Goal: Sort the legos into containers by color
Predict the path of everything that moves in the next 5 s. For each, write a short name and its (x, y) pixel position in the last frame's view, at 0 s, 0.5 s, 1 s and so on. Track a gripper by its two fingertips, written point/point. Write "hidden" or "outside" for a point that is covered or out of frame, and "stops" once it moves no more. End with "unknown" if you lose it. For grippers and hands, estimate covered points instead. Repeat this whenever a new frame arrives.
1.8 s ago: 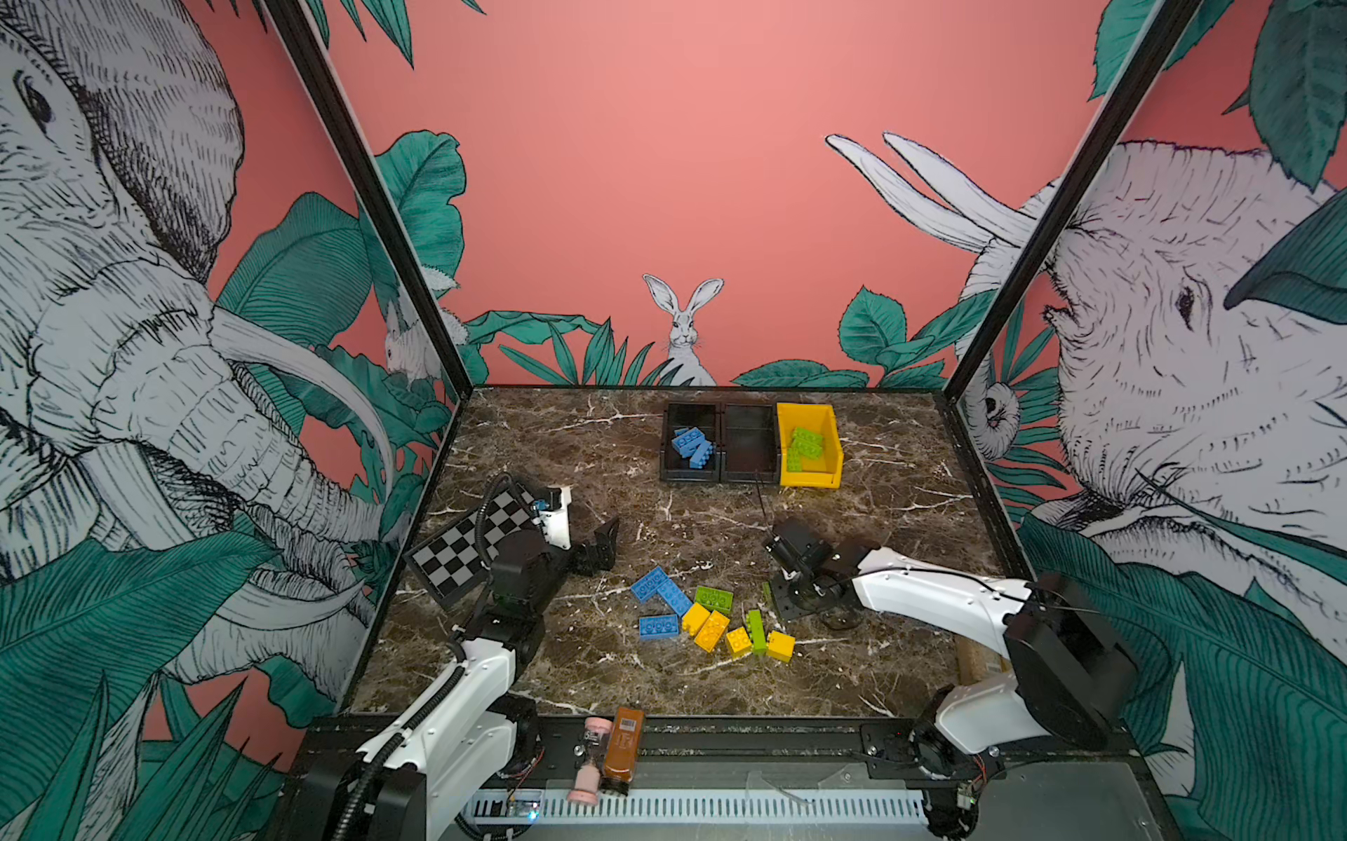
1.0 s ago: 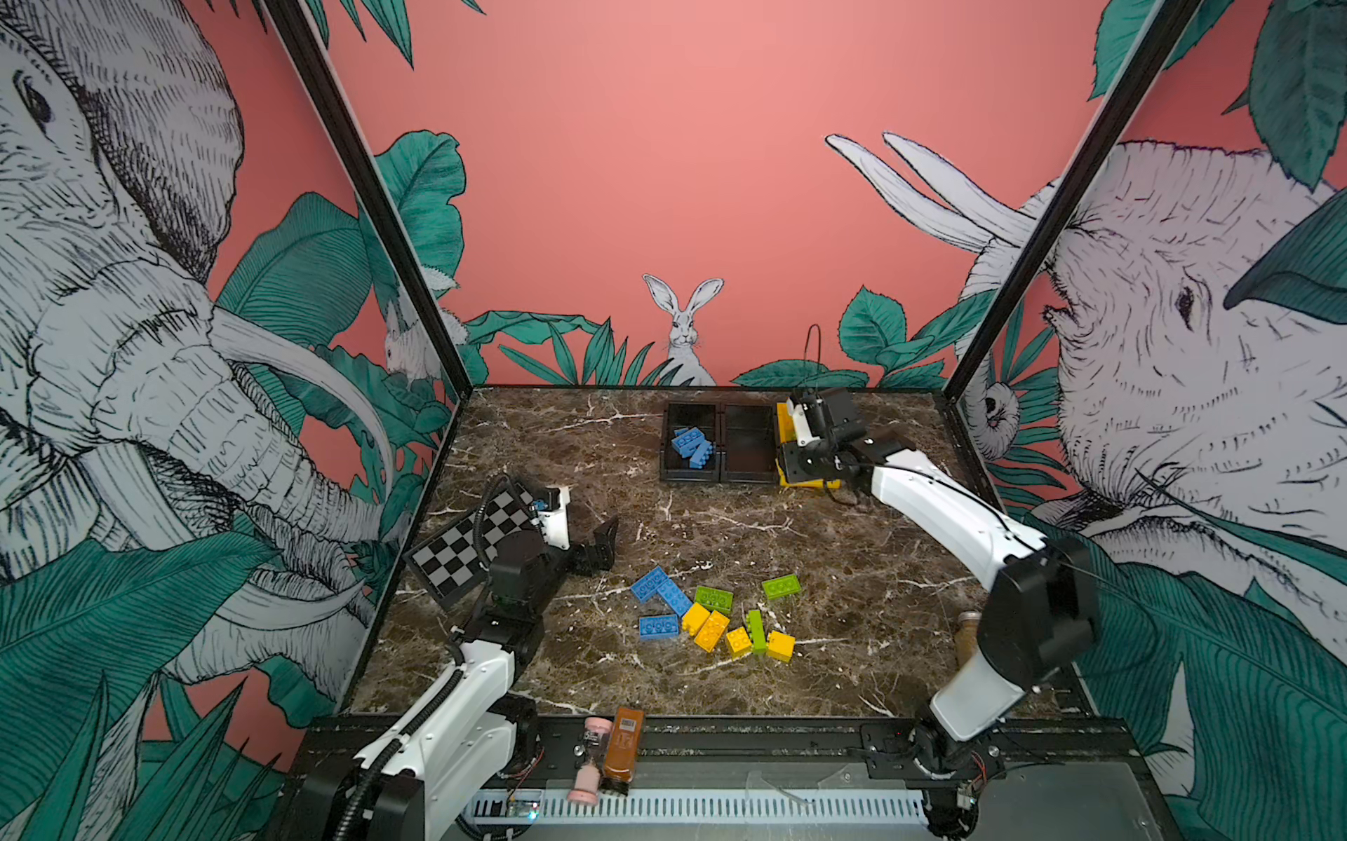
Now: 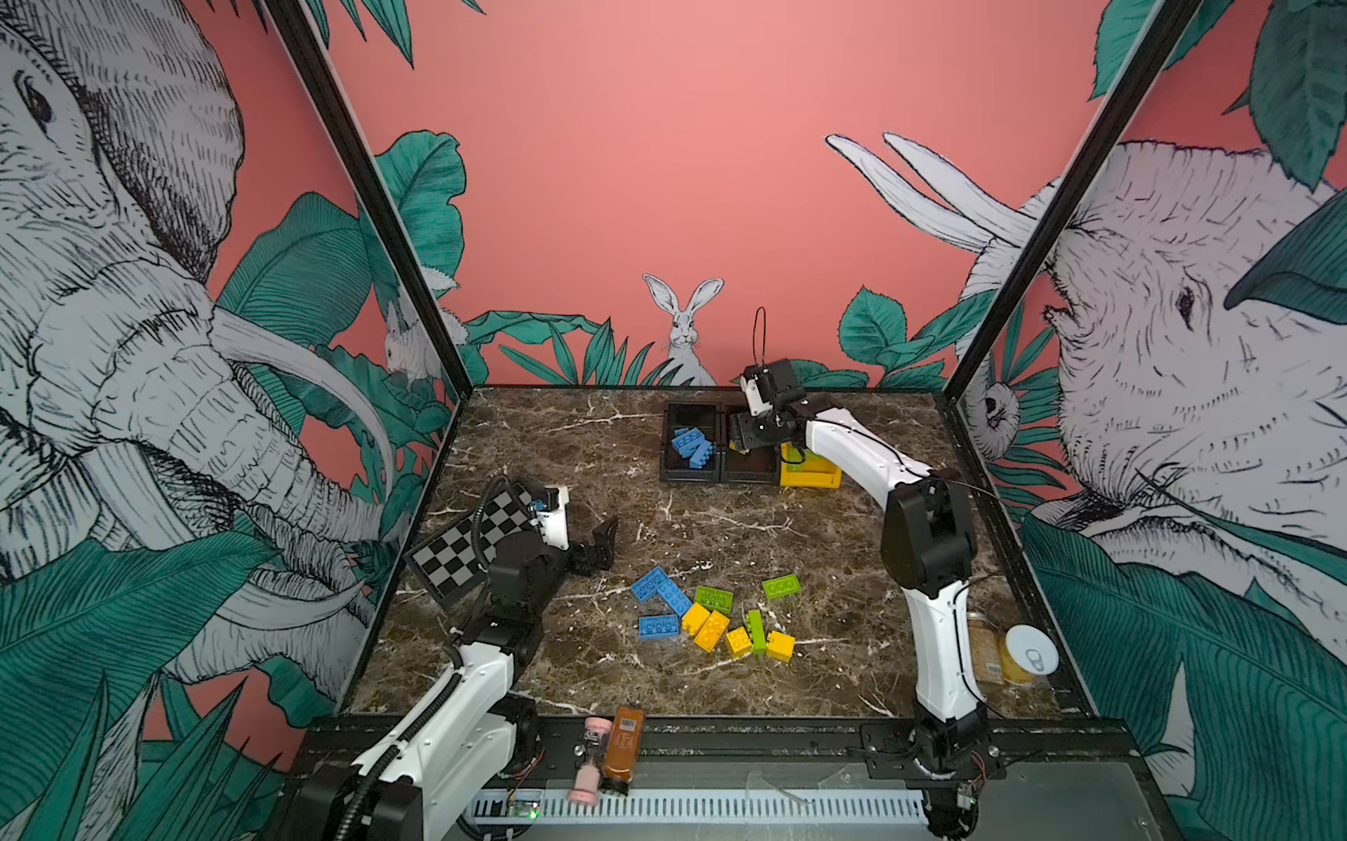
green lego brick: (783, 587) hidden hidden hidden hidden hidden (804, 442) hidden (806, 444) stops
robot's right gripper: (731, 434)/(760, 430) (756, 542)/(795, 531) (758, 585)/(798, 575) (757, 595)/(794, 586) (763, 587)/(791, 580) (778, 491)/(806, 487) (792, 437)/(818, 436) (786, 435)/(822, 435) (779, 537)/(810, 528) (769, 630)/(798, 610) (757, 658)/(782, 632)

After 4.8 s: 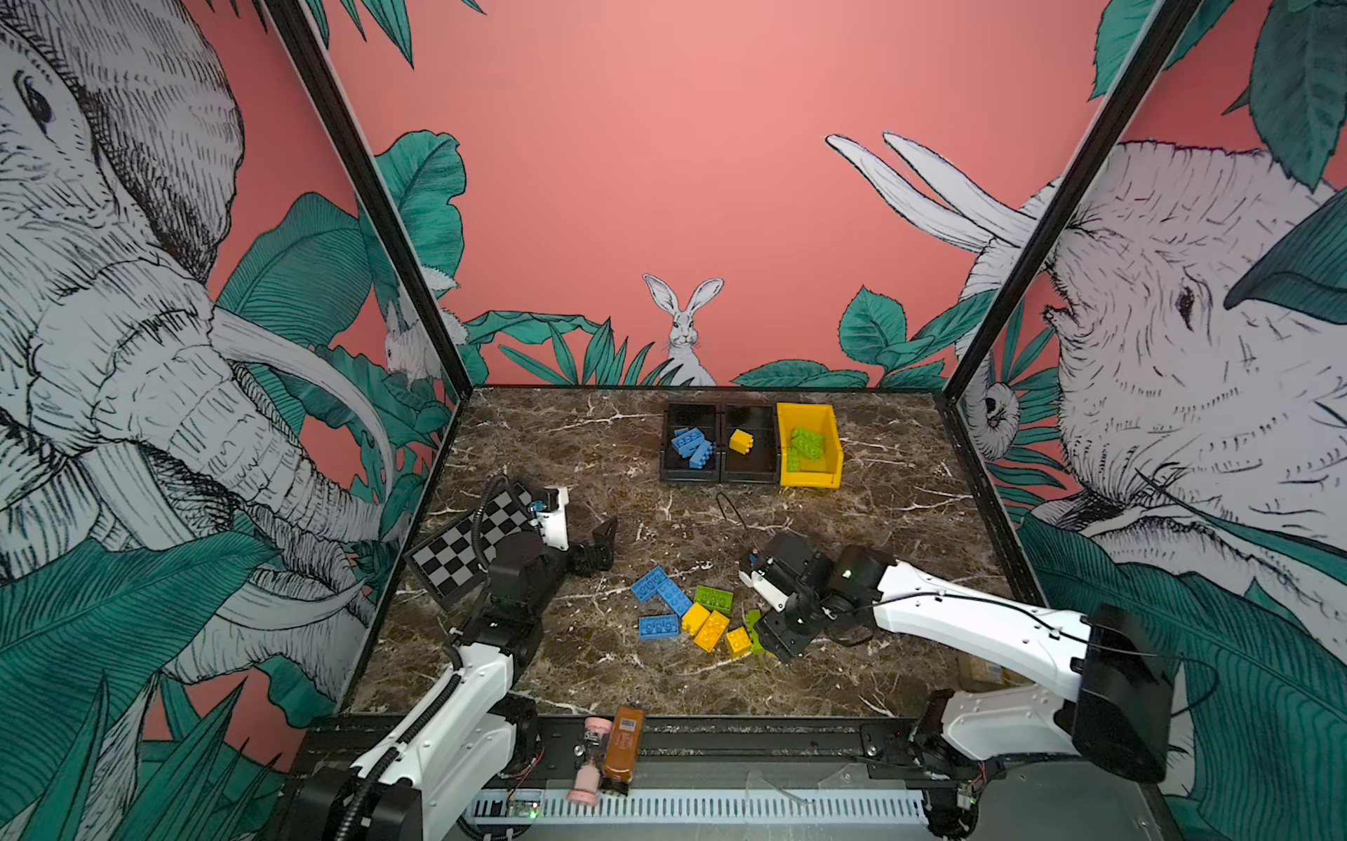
robot's left gripper: (570, 513)/(616, 521) (570, 512)/(616, 521) (570, 513)/(616, 521) (570, 513)/(616, 521) (569, 513)/(615, 521) (570, 514)/(616, 522) (569, 514)/(615, 521) (570, 514)/(616, 522) (590, 522)/(634, 533) (615, 531)/(657, 552) (604, 525)/(649, 545)
robot's right gripper: (758, 648)/(785, 623) (760, 664)/(784, 638) (761, 659)/(781, 637) (771, 653)/(784, 641) (787, 613)/(799, 607) (758, 488)/(770, 485) (745, 424)/(756, 422) (744, 432)/(765, 428) (759, 476)/(782, 471) (754, 605)/(775, 598) (744, 623)/(762, 617)

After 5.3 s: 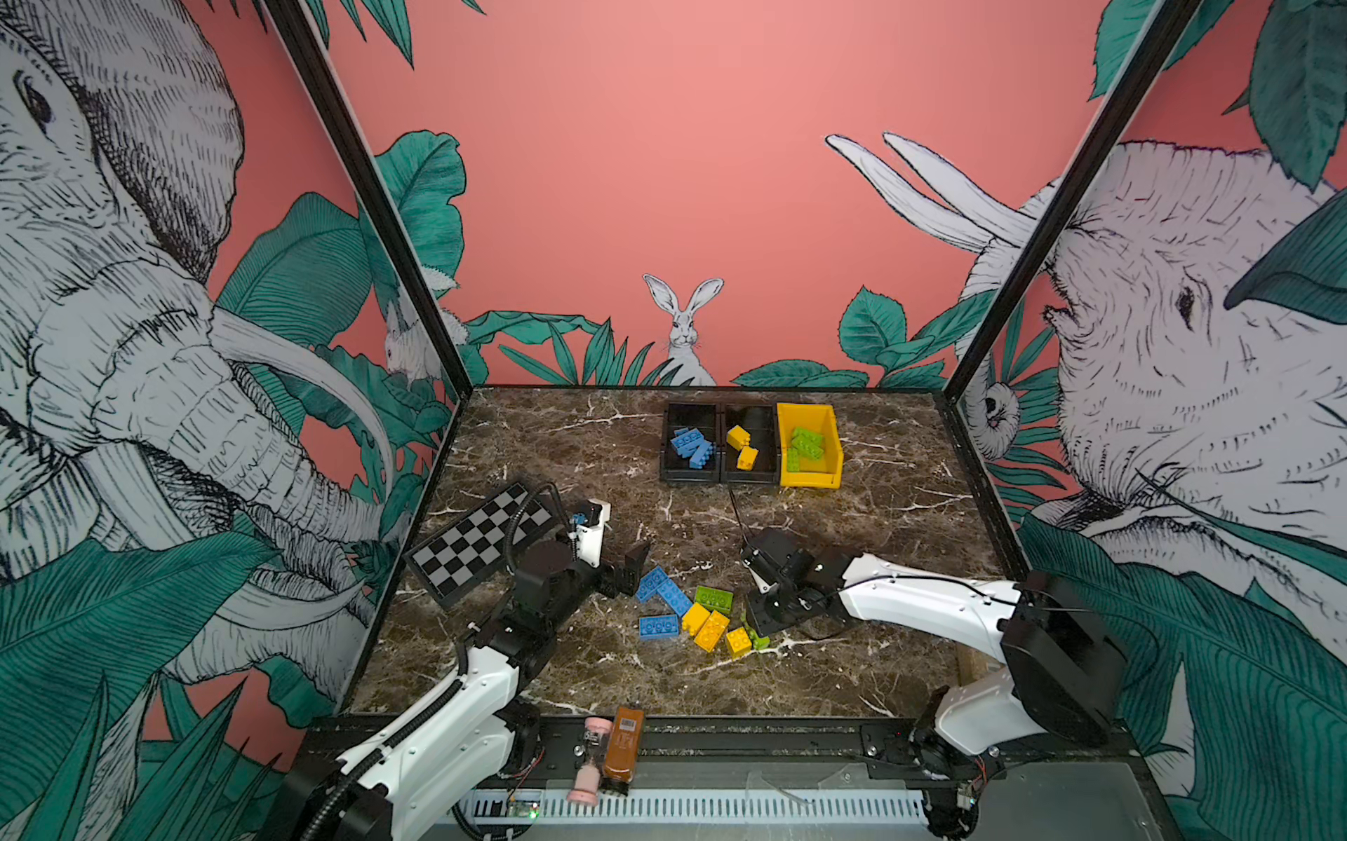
green lego brick: (756, 627) (760, 629) (770, 625) (779, 610) hidden (810, 435) (809, 447) stops
robot's right gripper: (744, 623)/(762, 618) (745, 624)/(758, 620) (754, 620)/(765, 616) (764, 595)/(775, 593) (800, 500)/(810, 500) (802, 437)/(810, 438) (792, 424)/(810, 426) (770, 480)/(797, 476) (727, 607)/(757, 594) (717, 634)/(747, 618) (719, 646)/(745, 631)

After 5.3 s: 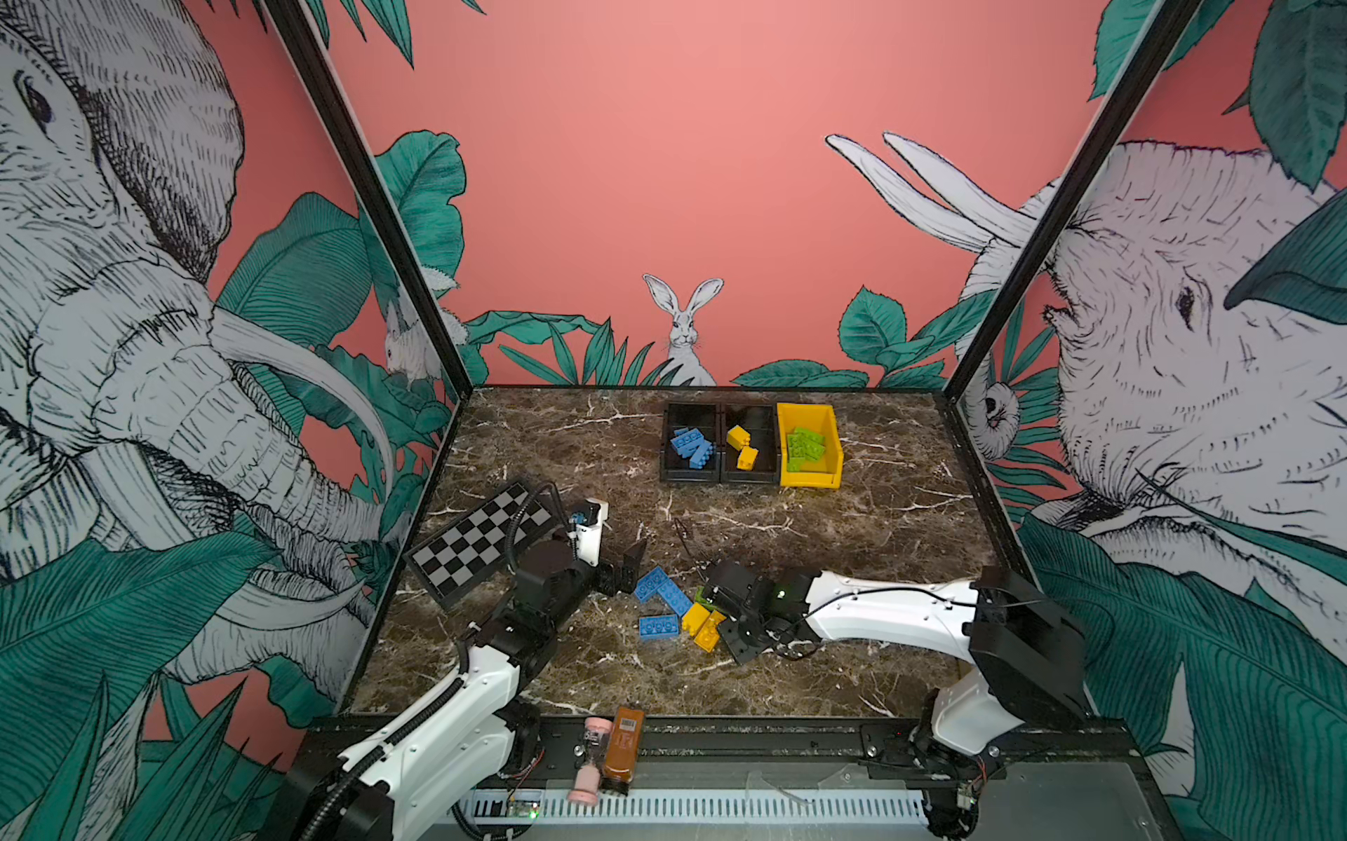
green lego brick: (714, 599) (714, 599) (714, 599) (714, 599) (714, 599) (714, 599) (714, 599) hidden (714, 599) hidden (726, 557)
robot's right gripper: (722, 648)/(743, 636) (740, 612)/(754, 605) (762, 496)/(775, 492) (743, 436)/(755, 433) (738, 415)/(761, 412) (728, 482)/(753, 469) (715, 585)/(734, 563) (704, 610)/(721, 587) (704, 605)/(720, 582) (704, 592)/(716, 577) (716, 572)/(725, 564)

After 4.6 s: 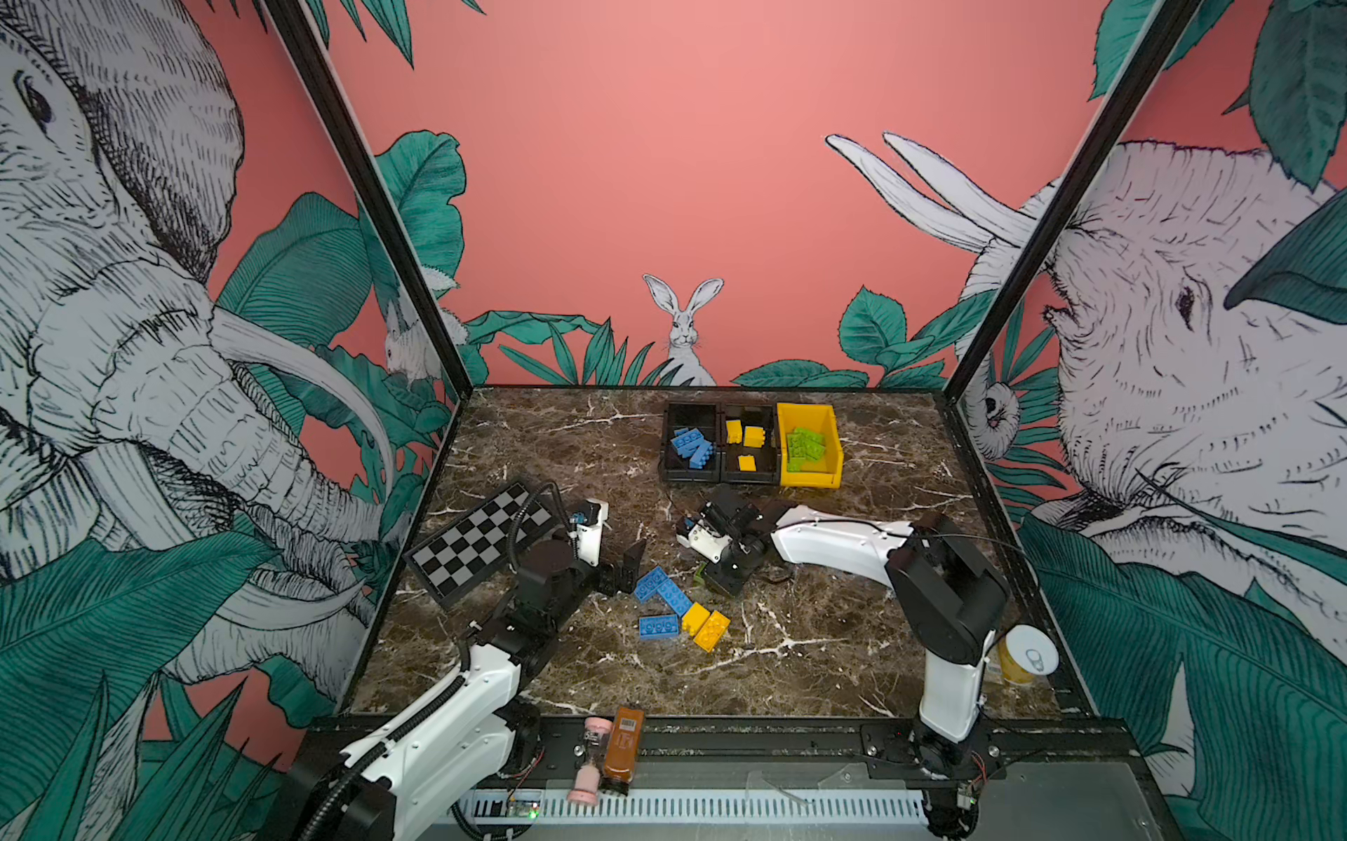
green lego brick: hidden (726, 557) (783, 481) (812, 435) (814, 449) hidden (815, 454) stops
robot's right gripper: (704, 589)/(716, 575) (719, 566)/(729, 558) (771, 486)/(782, 482) (803, 423)/(814, 422) (802, 427)/(824, 426) (749, 492)/(775, 480) (687, 599)/(713, 577) (673, 623)/(698, 599) (676, 637)/(698, 613) (684, 629)/(698, 614) (695, 600)/(709, 587)

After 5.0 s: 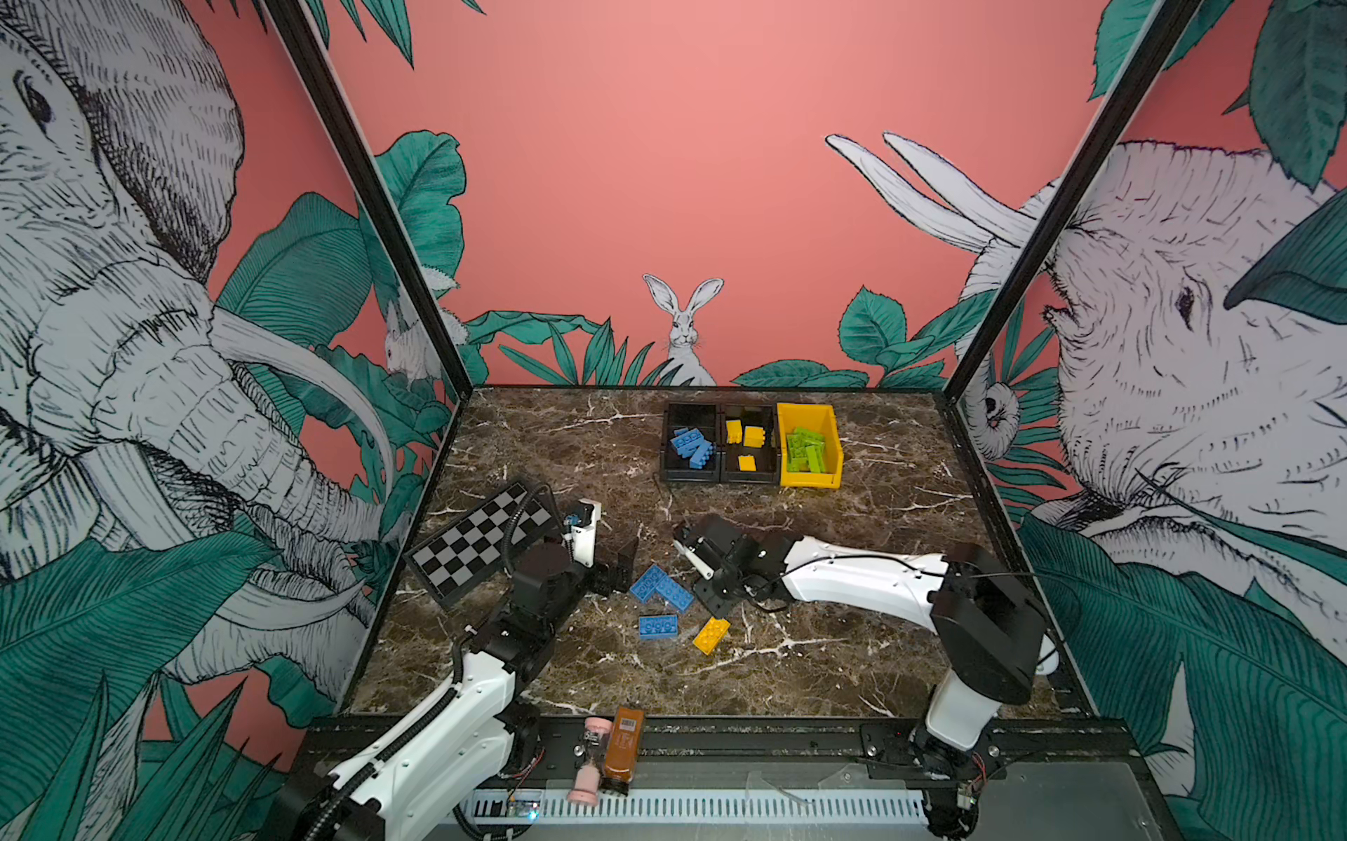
robot's left gripper: (589, 524)/(636, 540) (591, 526)/(638, 542) (602, 532)/(646, 550) (602, 528)/(647, 547) (634, 537)/(679, 567) (675, 581)/(715, 619) (696, 608)/(729, 646) (700, 621)/(722, 647) (713, 628)/(724, 641) (711, 602)/(723, 613) (755, 465)/(766, 475)
robot's right gripper: (697, 594)/(712, 581) (731, 476)/(747, 468) (739, 433)/(754, 428) (731, 438)/(759, 428) (795, 460)/(840, 450) (820, 503)/(867, 501) (828, 517)/(877, 519) (826, 522)/(874, 524) (824, 519)/(872, 520) (824, 516)/(871, 518) (814, 525)/(860, 523)

